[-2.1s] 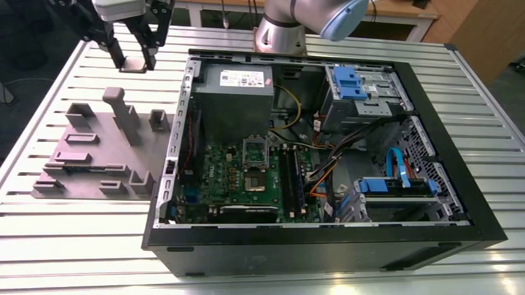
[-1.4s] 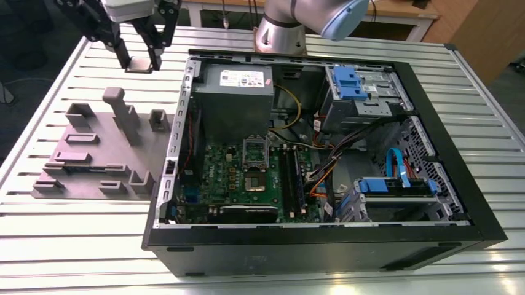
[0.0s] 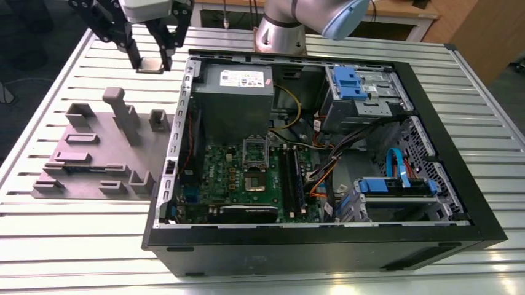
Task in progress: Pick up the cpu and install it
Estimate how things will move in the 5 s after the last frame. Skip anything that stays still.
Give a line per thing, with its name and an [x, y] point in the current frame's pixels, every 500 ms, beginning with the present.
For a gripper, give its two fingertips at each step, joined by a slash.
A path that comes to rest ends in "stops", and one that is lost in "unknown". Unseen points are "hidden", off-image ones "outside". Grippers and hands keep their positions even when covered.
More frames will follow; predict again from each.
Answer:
square silver CPU: [151, 66] [153, 66] [155, 67] [158, 67] [163, 67] [167, 68] [171, 68] [173, 68] [175, 68] stops
gripper: [168, 70]/[142, 69] [170, 70]/[144, 69] [171, 72]/[145, 70] [175, 72]/[149, 70] [181, 72]/[154, 71] [185, 72]/[158, 71] [188, 72]/[162, 71] [189, 72]/[162, 71] [189, 72]/[162, 71] [191, 72]/[165, 71] [195, 72]/[169, 71]

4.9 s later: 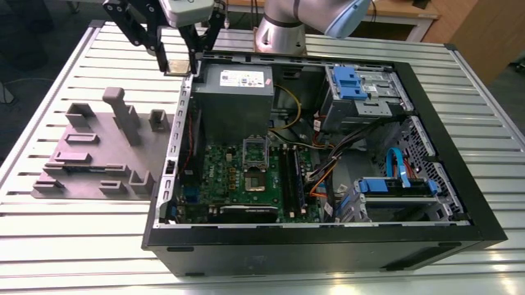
square silver CPU: [178, 68] [180, 68] [183, 68] [185, 69] [187, 69] [190, 69] [193, 69] [196, 69] [199, 69] [202, 69] [204, 70]
gripper: [195, 72]/[168, 71] [199, 73]/[172, 71] [201, 73]/[175, 71] [202, 73]/[176, 71] [204, 73]/[178, 71] [206, 73]/[180, 71] [209, 73]/[183, 72] [211, 73]/[185, 72] [214, 73]/[188, 72] [216, 73]/[190, 72] [219, 73]/[193, 72]

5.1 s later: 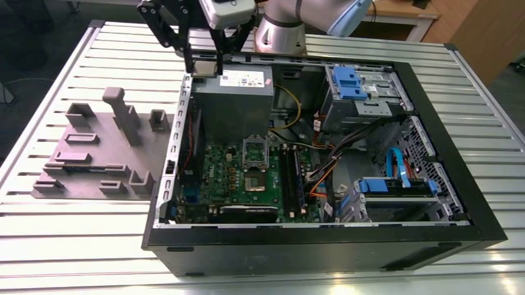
square silver CPU: [205, 70] [208, 70] [210, 70] [213, 70] [216, 70] [218, 70] [221, 70] [225, 70] [229, 71] [233, 71] [236, 71]
gripper: [220, 73]/[194, 72] [223, 73]/[198, 72] [227, 73]/[201, 72] [230, 73]/[204, 72] [231, 73]/[206, 72] [232, 73]/[206, 72] [232, 73]/[206, 72] [237, 74]/[211, 73] [244, 75]/[219, 73] [249, 75]/[223, 74] [250, 75]/[225, 74]

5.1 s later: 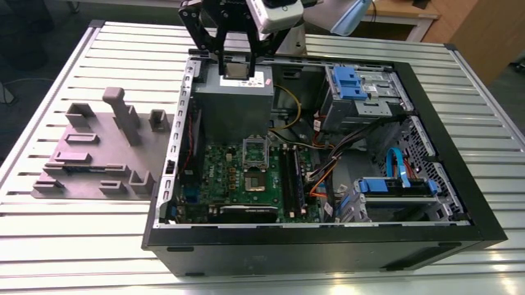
square silver CPU: [236, 71] [237, 71] [238, 71] [239, 72] [241, 72] [242, 72] [242, 73] [245, 75] [252, 77] [255, 84] [257, 93]
gripper: [251, 75]/[225, 74] [251, 75]/[226, 74] [252, 75]/[227, 74] [253, 75]/[227, 74] [253, 75]/[228, 74] [256, 75]/[230, 74] [257, 77]/[231, 76] [258, 79]/[233, 78] [266, 80]/[241, 79] [268, 88]/[243, 87] [270, 97]/[244, 96]

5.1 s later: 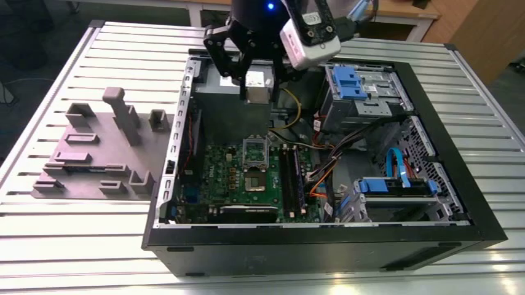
square silver CPU: [258, 95] [266, 97] [272, 99] [272, 100] [272, 101] [272, 102] [272, 103] [272, 103] [271, 104] [271, 108] [271, 111]
gripper: [271, 98]/[245, 97] [280, 101]/[255, 100] [285, 101]/[259, 100] [285, 101]/[260, 100] [285, 103]/[260, 102] [285, 105]/[259, 104] [285, 106]/[259, 105] [285, 106]/[259, 105] [285, 106]/[259, 105] [284, 110]/[259, 109] [284, 115]/[259, 114]

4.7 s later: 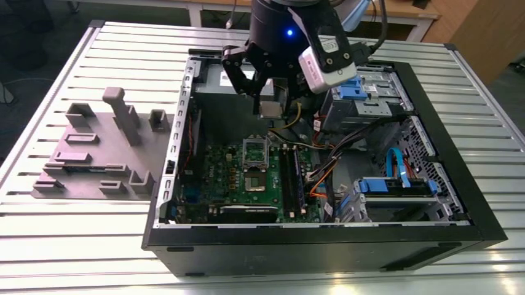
square silver CPU: [271, 110] [270, 112] [270, 113] [270, 115] [270, 117] [269, 122] [269, 127] [268, 131] [268, 133] [267, 135] [267, 137]
gripper: [284, 112]/[259, 111] [284, 116]/[259, 115] [283, 118]/[259, 117] [283, 118]/[259, 117] [283, 120]/[259, 119] [283, 124]/[258, 124] [282, 128]/[258, 128] [282, 133]/[258, 133] [282, 133]/[258, 133] [281, 135]/[258, 134] [280, 138]/[257, 138]

